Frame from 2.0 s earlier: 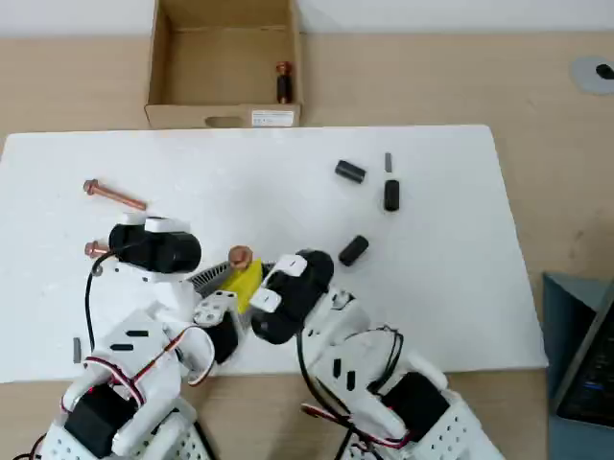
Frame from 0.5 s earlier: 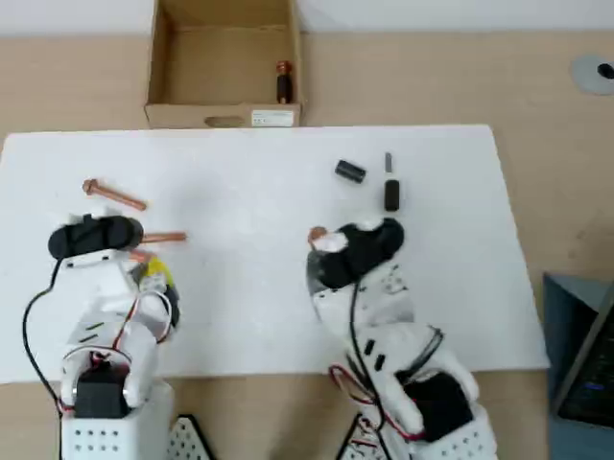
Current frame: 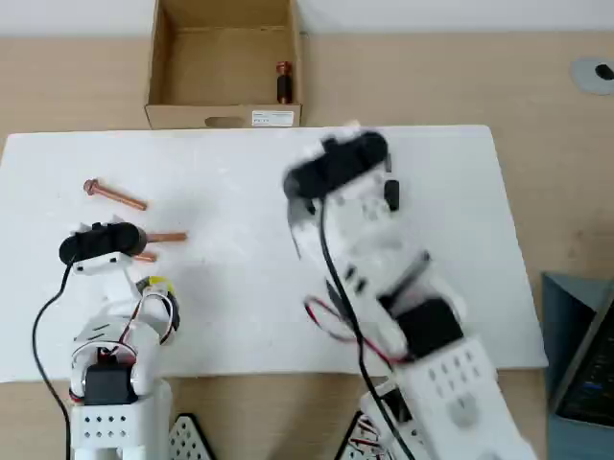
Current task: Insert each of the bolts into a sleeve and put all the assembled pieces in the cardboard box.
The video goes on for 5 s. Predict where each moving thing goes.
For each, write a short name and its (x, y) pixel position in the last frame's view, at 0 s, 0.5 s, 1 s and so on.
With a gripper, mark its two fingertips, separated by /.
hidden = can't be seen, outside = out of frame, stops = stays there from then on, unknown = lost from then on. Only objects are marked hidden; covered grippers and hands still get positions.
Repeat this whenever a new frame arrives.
copper bolt: hidden hidden (236, 50) hidden (249, 100) (245, 103) stops
black sleeve: (309, 205) (283, 142) (256, 80) hidden hidden hidden hidden hidden hidden hidden hidden
right gripper: (293, 198)/(315, 192) (270, 140)/(291, 133) (248, 83)/(267, 74) (239, 72)/(258, 63) (239, 81)/(263, 69) (246, 85)/(274, 71) (268, 105)/(298, 89) (303, 146)/(335, 128) (335, 173)/(363, 152) (347, 184)/(369, 161) (346, 183)/(363, 164)

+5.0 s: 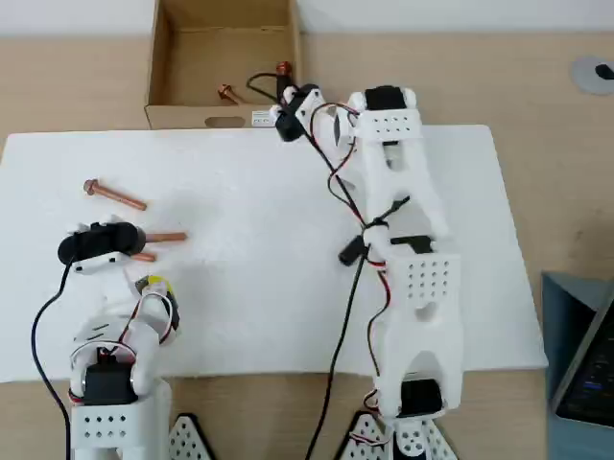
left gripper: (153, 278)/(163, 279) (153, 278)/(163, 279) (153, 278)/(163, 279) (153, 278)/(163, 279) (147, 268)/(157, 269) (140, 255)/(148, 256) (113, 236)/(118, 240) (105, 219)/(101, 225) (103, 187)/(97, 192) (111, 183)/(99, 198) (119, 180)/(99, 205)
right gripper: (346, 183)/(363, 164) (346, 183)/(359, 166) (342, 162)/(355, 147) (351, 155)/(366, 141) (373, 195)/(391, 186) (393, 242)/(414, 239) (410, 258)/(431, 258) (418, 267)/(440, 267) stops

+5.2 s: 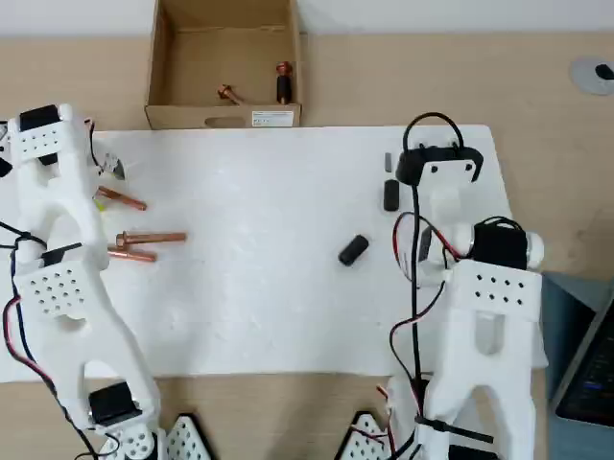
copper bolt: (114, 195) (116, 199) (119, 206) (126, 153) (161, 209) (158, 228) (153, 224) (175, 217) (215, 219) (230, 224) (238, 235)
black sleeve: hidden hidden hidden (439, 229) (459, 230) (445, 244) (378, 218) (315, 238) (273, 256) (265, 258) (265, 258)
left gripper: (123, 179)/(100, 208) (116, 186)/(100, 202) (112, 196)/(105, 200) (116, 138)/(105, 147) (140, 182)/(150, 185) (133, 193)/(150, 197) (130, 213)/(146, 203) (152, 208)/(170, 199) (192, 208)/(212, 199) (206, 210)/(228, 203) (216, 220)/(237, 214)
right gripper: (418, 268)/(439, 268) (419, 266)/(440, 266) (421, 259)/(442, 259) (431, 236)/(454, 236) (446, 240)/(470, 240) (427, 245)/(453, 243) (367, 225)/(390, 219) (304, 248)/(326, 238) (263, 266)/(284, 251) (255, 267)/(276, 248) (255, 265)/(274, 247)

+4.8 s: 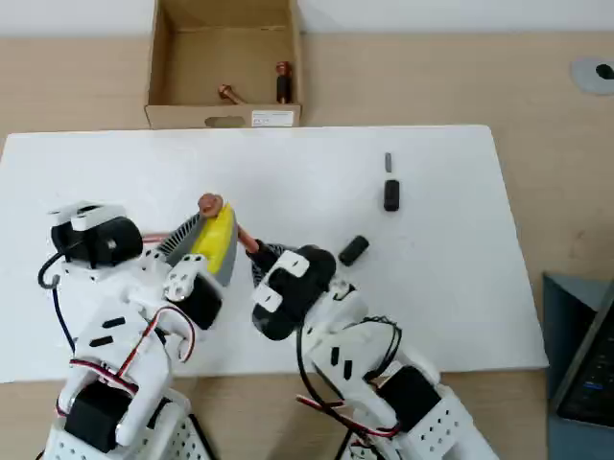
copper bolt: (230, 225) (251, 250) hidden hidden (304, 253) (308, 237) hidden (274, 104) hidden (244, 63) hidden
black sleeve: (264, 257) (267, 260) (269, 261) (282, 257) (303, 251) (306, 236) (291, 158) (278, 110) hidden (248, 65) hidden
left gripper: (207, 211)/(228, 204) (228, 233)/(250, 229) (228, 232)/(262, 232) (185, 231)/(214, 232) (124, 241)/(131, 239) (127, 264)/(135, 263) stops
right gripper: (254, 265)/(274, 246) (256, 265)/(274, 247) (257, 266)/(275, 247) (270, 262)/(290, 246) (290, 254)/(313, 244) (294, 237)/(318, 232) (277, 159)/(302, 152) (252, 98)/(275, 89) (236, 71)/(254, 58) (242, 75)/(257, 53) (243, 76)/(258, 44)

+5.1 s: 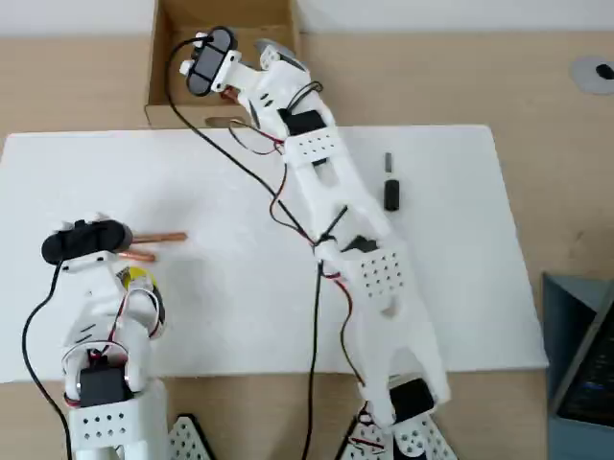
right gripper: (243, 76)/(258, 42) (254, 91)/(273, 57) (287, 96)/(315, 70) (321, 101)/(356, 84) (350, 113)/(391, 103) (362, 151)/(406, 143) (374, 189)/(420, 184) (376, 192)/(420, 188) (378, 195)/(419, 191) (381, 196)/(413, 193) (382, 196)/(407, 194)

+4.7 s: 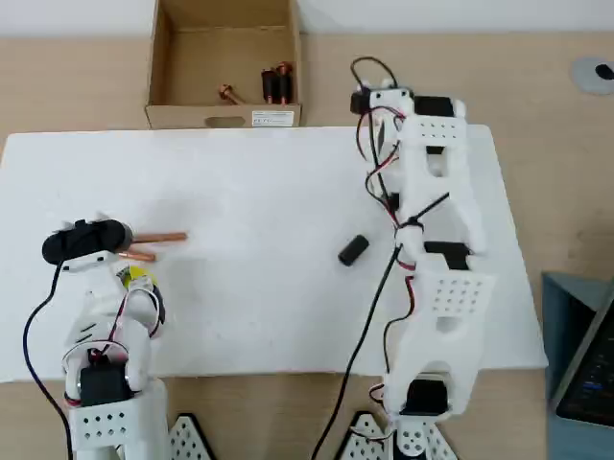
black sleeve: (391, 195) (393, 196) (394, 194) (396, 161) hidden hidden hidden hidden hidden hidden hidden
left gripper: (128, 268)/(136, 267) (128, 268)/(136, 267) (128, 268)/(136, 267) (128, 268)/(136, 267) (128, 268)/(136, 267) (120, 269)/(129, 268) (119, 274)/(128, 273) (109, 272)/(111, 276) (100, 270)/(94, 278) (107, 247)/(91, 265) (109, 241)/(91, 261)
right gripper: (382, 196)/(411, 194) (383, 196)/(404, 195) (384, 193)/(405, 192) (385, 162)/(407, 161) (415, 147)/(438, 148) (426, 206)/(449, 207) (440, 247)/(463, 251) (451, 253)/(474, 258) (462, 258)/(485, 264) stops

